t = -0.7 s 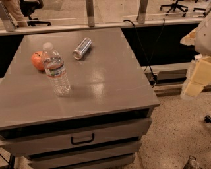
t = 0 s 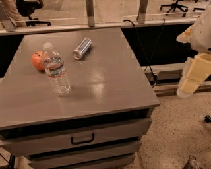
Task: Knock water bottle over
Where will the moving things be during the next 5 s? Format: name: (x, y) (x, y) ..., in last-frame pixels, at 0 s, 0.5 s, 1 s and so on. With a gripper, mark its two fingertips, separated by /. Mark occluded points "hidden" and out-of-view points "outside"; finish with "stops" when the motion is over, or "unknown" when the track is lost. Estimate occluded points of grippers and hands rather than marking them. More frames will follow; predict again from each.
robot gripper: (182, 95)/(177, 39) (147, 83)/(139, 32) (112, 79)/(102, 31) (85, 79)/(75, 32) (81, 79)/(72, 31) (73, 82)/(66, 37) (66, 84)/(61, 41) (61, 84)/(57, 43) (60, 87)/(55, 47) (59, 91)/(54, 50) (54, 89)/(53, 57)

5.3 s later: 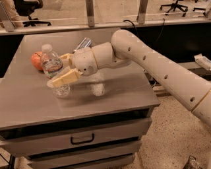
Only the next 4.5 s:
clear plastic water bottle: (55, 72) (59, 69) (63, 67) (71, 62) (80, 62) (88, 63) (93, 66) (94, 71) (94, 77) (93, 78)
robot gripper: (49, 84)/(52, 63) (53, 81)/(55, 62) (56, 77)/(58, 61) (66, 72)/(67, 57) (77, 73)/(77, 57) (86, 74)/(86, 59) (93, 78)/(92, 62) (94, 83)/(93, 67) (95, 88)/(94, 72) (94, 91)/(93, 73)

